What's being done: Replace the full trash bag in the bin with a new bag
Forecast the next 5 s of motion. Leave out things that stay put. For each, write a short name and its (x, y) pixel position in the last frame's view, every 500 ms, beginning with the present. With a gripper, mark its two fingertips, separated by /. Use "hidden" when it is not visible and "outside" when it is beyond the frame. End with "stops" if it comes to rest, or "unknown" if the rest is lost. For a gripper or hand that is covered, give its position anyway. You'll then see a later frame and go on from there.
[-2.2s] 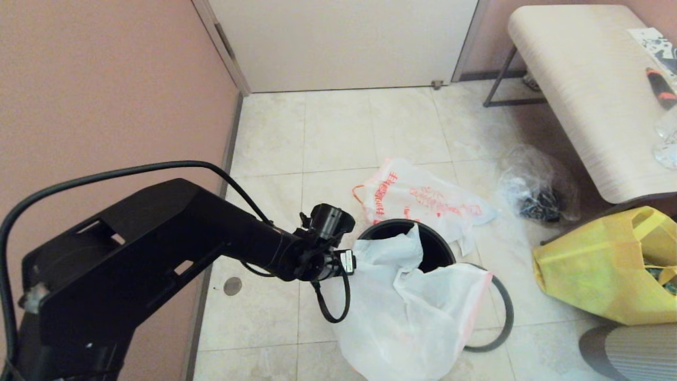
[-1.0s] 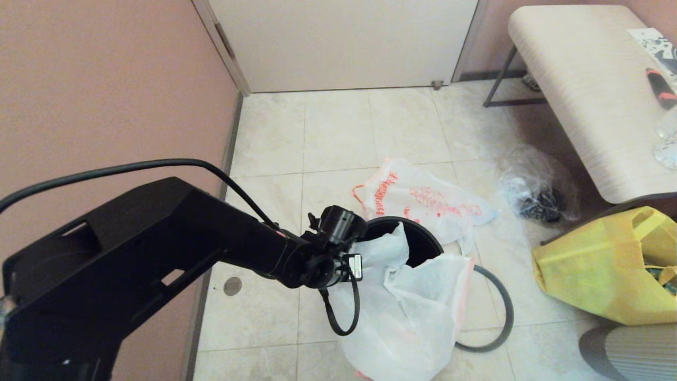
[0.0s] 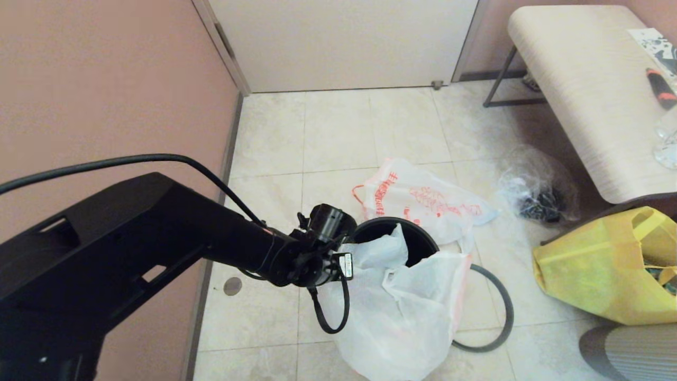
robot's left gripper: (322, 269)/(344, 268) (334, 267)/(335, 267) (371, 259)/(372, 259) (391, 268)/(392, 268) (333, 276)/(357, 274) (321, 271)/(358, 267) (330, 274)/(351, 272) (339, 273)/(340, 273) (359, 275)/(360, 275) (385, 265)/(386, 265) (380, 256)/(381, 256)

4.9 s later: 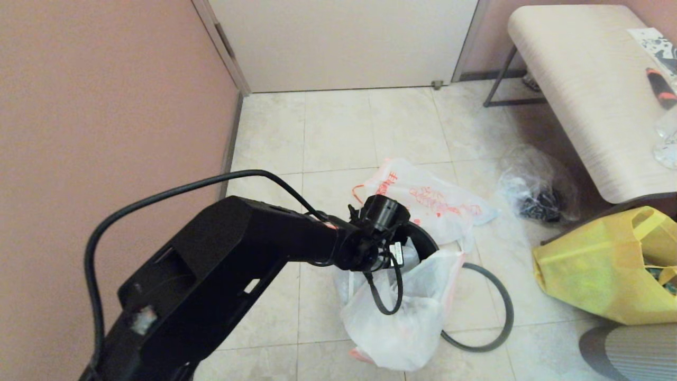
robot's left gripper: (382, 258)/(383, 258) (373, 268)/(373, 268) (369, 272)/(379, 274) (346, 261)/(377, 270) (335, 254)/(358, 260) (299, 255)/(300, 255) (285, 236)/(286, 236) (286, 230)/(287, 231) (294, 230)/(295, 230) (299, 227)/(300, 227) (302, 224)/(303, 224)
robot's right gripper: outside outside outside outside outside outside (580, 285)/(581, 285) (489, 265)/(489, 265) (478, 284)/(479, 283) (473, 279)/(480, 271) (458, 280)/(465, 268)

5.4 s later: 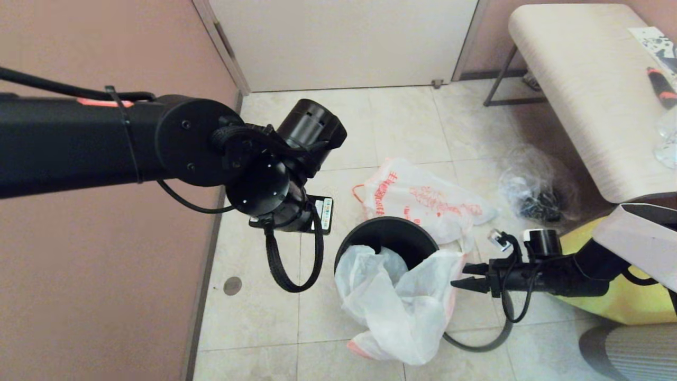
white drawstring trash bag: (399, 302) (401, 301) (402, 300) (406, 290) (402, 277) (387, 271) (383, 263) (379, 254) (379, 248) (390, 235) (392, 237)
robot's left gripper: (303, 221)/(304, 221) (302, 219)/(303, 219) (301, 216)/(303, 216) (288, 249)/(289, 249) (274, 252)/(276, 252) (253, 267)/(254, 267) (271, 298)/(272, 298) (317, 335)/(317, 335) (337, 327)/(338, 327) (369, 278)/(369, 278) (366, 281)/(367, 281)
robot's right gripper: (451, 283)/(458, 270) (454, 276)/(454, 275) (459, 272)/(460, 272) (469, 241)/(469, 241) (408, 198)/(408, 198) (354, 184)/(355, 185) (344, 166)/(345, 166) (343, 154)/(343, 154) (345, 141)/(345, 142) (344, 145)/(344, 145) (346, 152)/(347, 152)

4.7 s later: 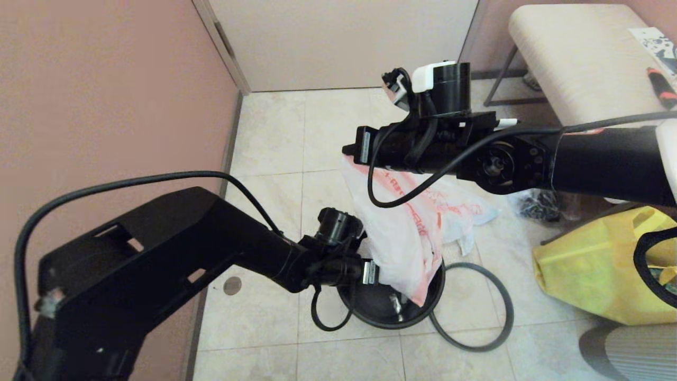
white drawstring trash bag: (395, 230) (391, 241) (387, 253) (385, 259) (387, 257) (388, 252) (386, 250) (385, 253) (378, 259) (369, 267) (361, 275)
robot's left gripper: (371, 273)/(372, 273) (362, 283)/(363, 283) (320, 291)/(321, 291) (285, 263)/(286, 263) (279, 260)/(279, 260) (278, 260)/(279, 259) (290, 270)/(291, 270) (288, 265)/(289, 265) (276, 259)/(277, 258) (264, 245)/(264, 245) (258, 242)/(258, 242)
robot's right gripper: (345, 146)/(346, 146) (348, 157)/(349, 157) (337, 171)/(338, 171) (320, 187)/(321, 187) (355, 220)/(362, 218) (351, 225)/(388, 212) (429, 236)/(436, 235) (419, 242)/(420, 242) (371, 284)/(372, 283) (323, 298)/(324, 298) (314, 316)/(315, 315)

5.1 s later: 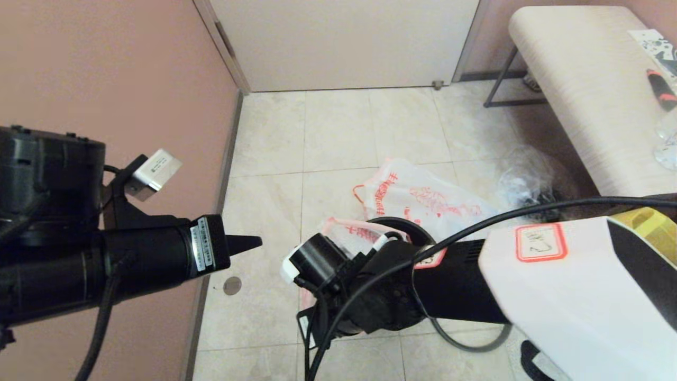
white drawstring trash bag: (360, 276) (376, 269) (373, 274) (377, 270) (378, 270) (378, 270) (377, 269) (368, 266) (352, 271) (343, 276) (340, 275)
robot's left gripper: (257, 243)/(258, 242) (262, 247)/(263, 246) (275, 261)/(276, 260) (302, 275)/(303, 275) (321, 287)/(338, 284) (330, 276)/(366, 268) (340, 277)/(341, 277) (326, 268)/(327, 268) (295, 281)/(296, 281) (281, 295)/(282, 295) (272, 292)/(273, 291)
robot's right gripper: (324, 318)/(325, 317) (394, 290)/(395, 290) (354, 304)/(355, 304) (370, 300)/(371, 299) (400, 255)/(401, 255) (424, 238)/(425, 238) (444, 254)/(445, 255) (432, 294)/(433, 294) (416, 304)/(427, 310) (397, 293)/(429, 314) (394, 295)/(418, 310)

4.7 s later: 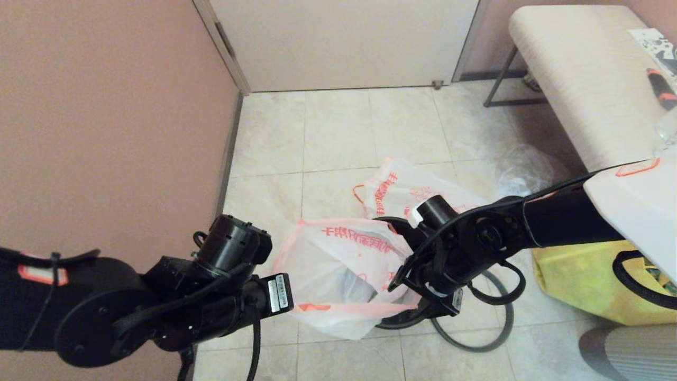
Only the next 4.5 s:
white drawstring trash bag: (341, 276) (340, 275) (360, 263) (379, 271) (377, 284) (377, 279) (373, 275) (347, 274) (342, 274) (340, 273)
black round trash bin: (388, 273) (388, 273) (388, 273) (388, 273) (387, 271) (384, 268) (378, 264) (352, 257) stops
robot's left gripper: (278, 295)/(278, 295) (272, 290)/(273, 290) (283, 286)/(284, 286) (323, 286)/(324, 285) (317, 336)/(318, 336) (336, 323)/(337, 323) (329, 302)/(330, 302) (307, 305)/(307, 305) (283, 306)/(300, 301) (261, 329)/(301, 321)
robot's right gripper: (391, 287)/(427, 311) (407, 309)/(408, 310) (437, 276)/(438, 276) (461, 277)/(462, 278) (447, 329)/(448, 330) (443, 312)/(444, 312) (435, 280)/(436, 280) (405, 276)/(406, 277) (394, 279)/(395, 279) (398, 279)/(398, 280)

